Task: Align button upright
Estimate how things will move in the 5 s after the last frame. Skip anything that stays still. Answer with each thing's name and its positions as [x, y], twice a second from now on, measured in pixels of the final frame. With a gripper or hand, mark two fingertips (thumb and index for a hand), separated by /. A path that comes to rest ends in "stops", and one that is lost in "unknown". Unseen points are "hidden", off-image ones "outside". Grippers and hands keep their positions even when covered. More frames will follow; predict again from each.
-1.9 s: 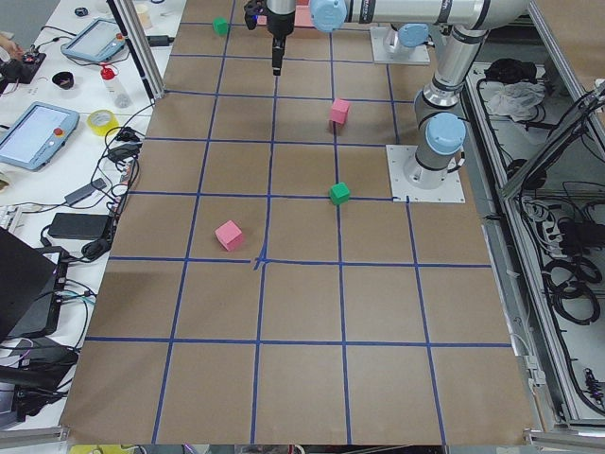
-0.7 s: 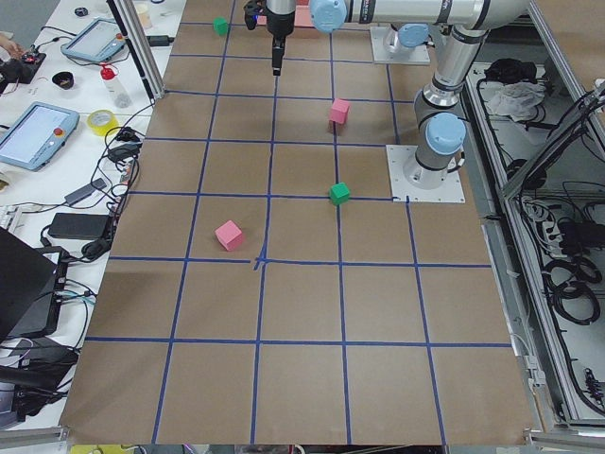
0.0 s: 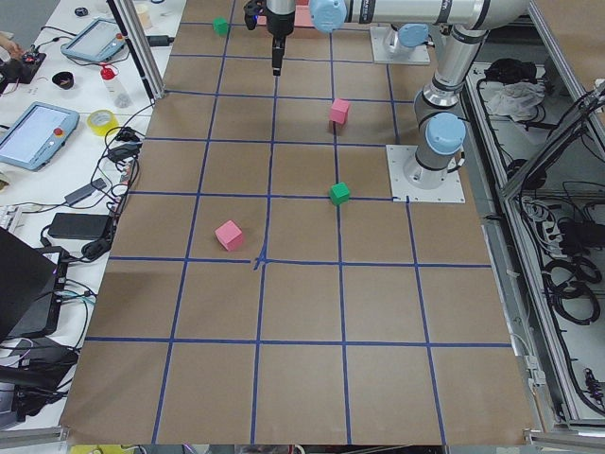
robot's right gripper: outside outside outside outside outside outside [292, 6]/outside [296, 11]/outside [296, 12]/[297, 0] [297, 14]/[298, 3] [299, 16]/[300, 6]

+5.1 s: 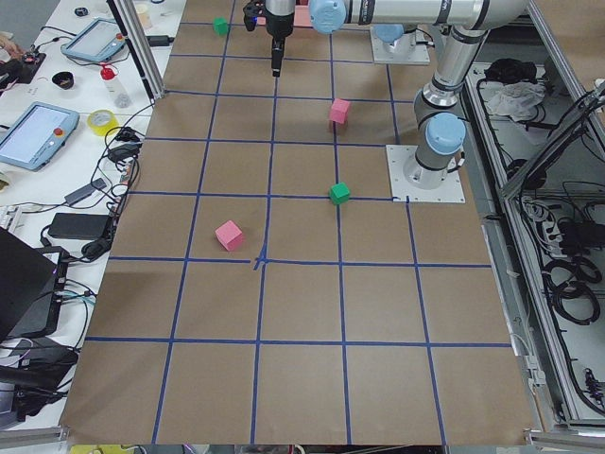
yellow-capped push button: hidden hidden hidden hidden hidden hidden hidden [241, 71] [244, 80] [246, 90] [250, 92]
robot's right gripper: [299, 16]/[300, 8] [299, 14]/[299, 9] [292, 2]/outside outside outside [263, 17]/[263, 11] [250, 50]/[250, 45] [250, 78]/[251, 72] [252, 92]/[253, 87] [255, 99]/[256, 93] [259, 96]/[259, 91]

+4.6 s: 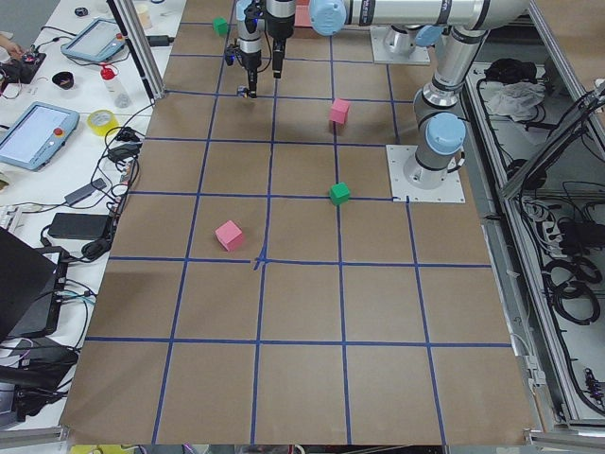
yellow-capped push button: [247, 92] [250, 92] [254, 93] [256, 94] stops
robot's right gripper: [255, 98]/[256, 93] [261, 96]/[261, 91] [264, 97]/[264, 91] [266, 99]/[265, 94] [265, 99]/[263, 94] [267, 100]/[265, 95] [269, 101]/[267, 95] [268, 98]/[264, 87] [264, 77]/[260, 64] [262, 50]/[260, 34] [263, 12]/outside

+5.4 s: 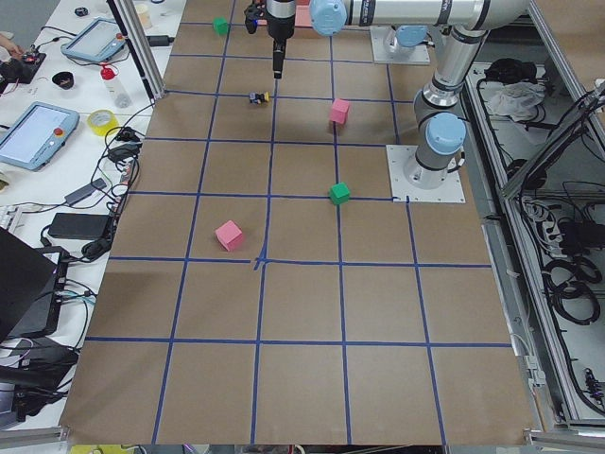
robot's left gripper: [278, 79]/[280, 60] [278, 79]/[280, 60] [278, 79]/[280, 60] [278, 79]/[280, 60] [278, 79]/[280, 60] [278, 84]/[278, 65] [269, 90]/[269, 71] [268, 97]/[268, 79] [274, 99]/[273, 83] [274, 102]/[272, 89] [268, 103]/[268, 90]

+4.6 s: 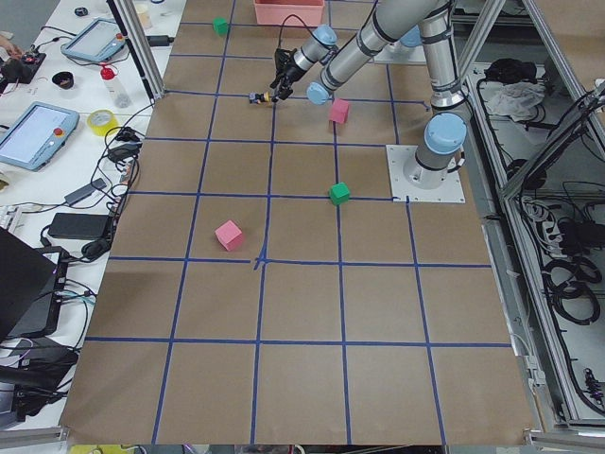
yellow-capped push button: [259, 97] [259, 97] [259, 97] [257, 94] [256, 91] [257, 87] [261, 82] [266, 81] [271, 83] hidden hidden
robot's left gripper: [273, 102]/[271, 89] [267, 102]/[267, 90] [265, 103]/[266, 92] [265, 102]/[265, 94] [263, 99]/[264, 92] [260, 87]/[261, 80] [265, 82]/[266, 75] [279, 79]/[278, 72] [281, 81]/[277, 74] [277, 80]/[271, 74] [277, 83]/[269, 78]

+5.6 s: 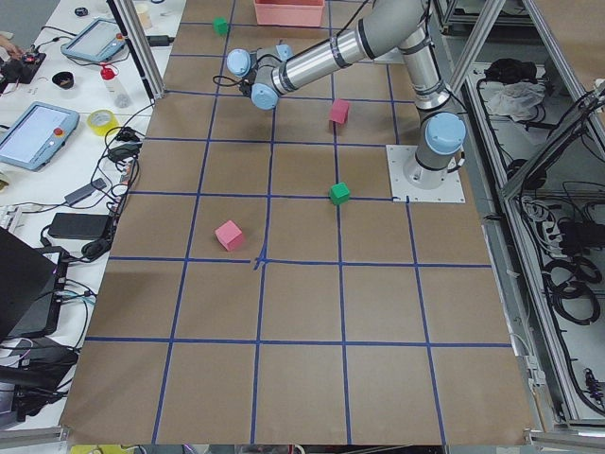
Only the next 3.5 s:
human hand: [16, 57]/[24, 54] [16, 57]/[24, 54] [15, 57]/[23, 54] [12, 56]/[20, 53] [11, 53]/[18, 50] [11, 45]/[17, 42] [11, 41]/[16, 38] outside
robot's left gripper: [280, 85]/[272, 80] [281, 86]/[273, 81] [283, 88]/[268, 77] [278, 81]/[262, 66] [277, 72]/[269, 51] [278, 74]/[280, 55] stops

